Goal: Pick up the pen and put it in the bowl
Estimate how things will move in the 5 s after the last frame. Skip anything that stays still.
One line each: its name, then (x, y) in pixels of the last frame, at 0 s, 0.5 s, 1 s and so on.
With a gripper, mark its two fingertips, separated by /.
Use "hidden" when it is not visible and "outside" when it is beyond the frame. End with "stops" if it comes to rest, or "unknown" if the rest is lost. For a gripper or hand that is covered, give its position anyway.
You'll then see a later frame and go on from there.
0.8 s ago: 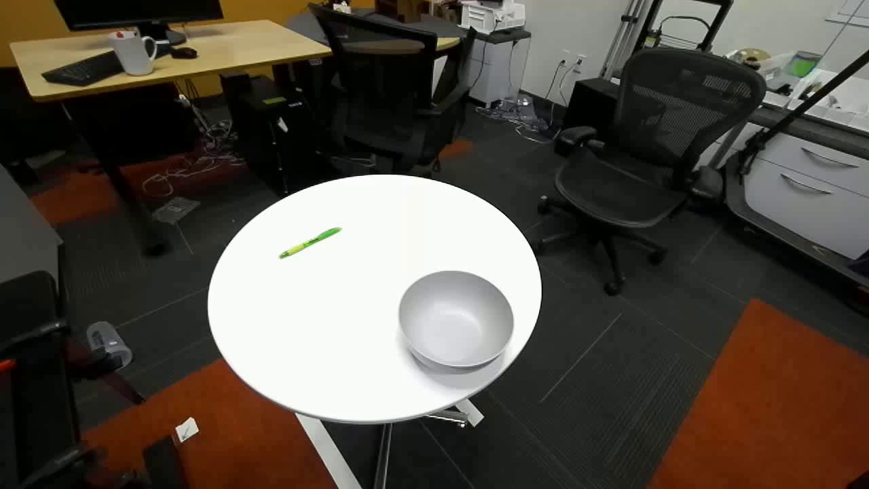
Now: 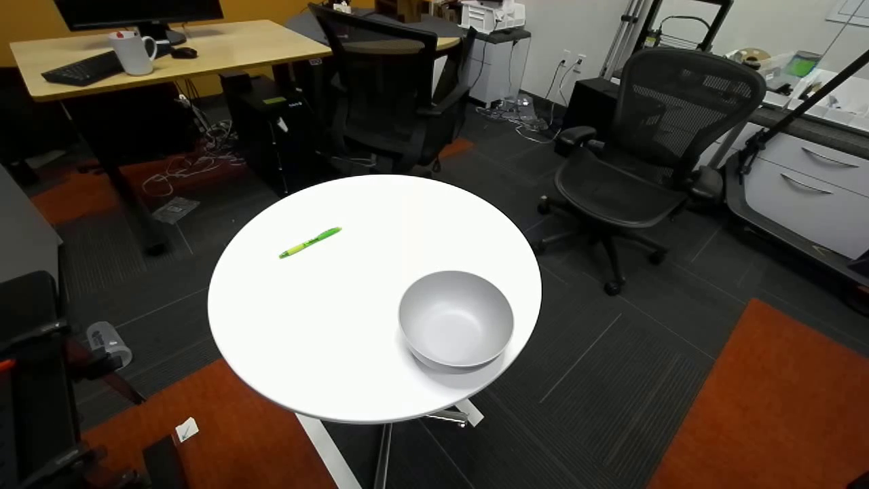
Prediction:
gripper: outside (94, 58)/(51, 47) (181, 131)/(143, 114) (234, 173)/(203, 153) (277, 195)/(249, 173) (297, 218)/(270, 196) (297, 217)/(270, 195) (318, 235)/(292, 213) (326, 243)/(300, 223) (327, 246)/(306, 230) (323, 242)/(316, 237)

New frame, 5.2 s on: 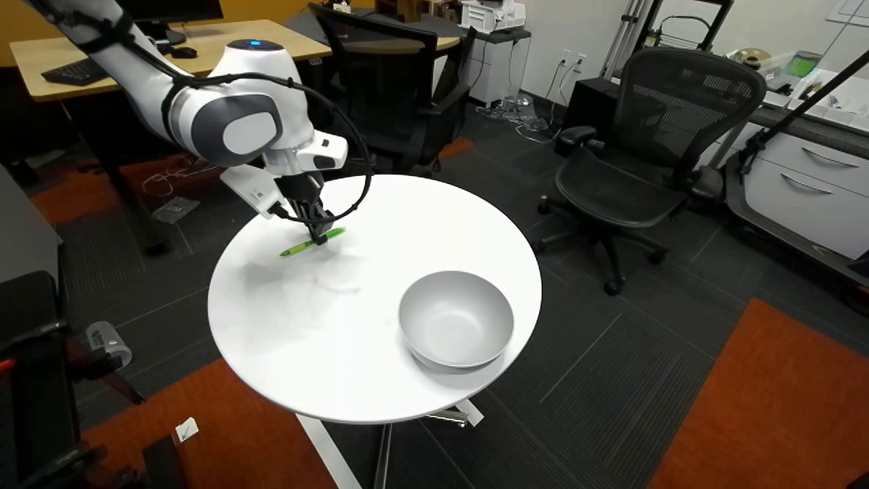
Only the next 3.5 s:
green pen: (314, 242) (343, 228) (380, 209) (415, 236) (456, 258) (454, 288) (452, 318) (449, 330)
gripper: (323, 240)/(319, 237) (355, 226)/(351, 223) (391, 209)/(387, 206) (427, 237)/(424, 232) (469, 259)/(465, 254) (484, 286)/(480, 280) (482, 306)/(478, 299) (488, 319)/(473, 289)

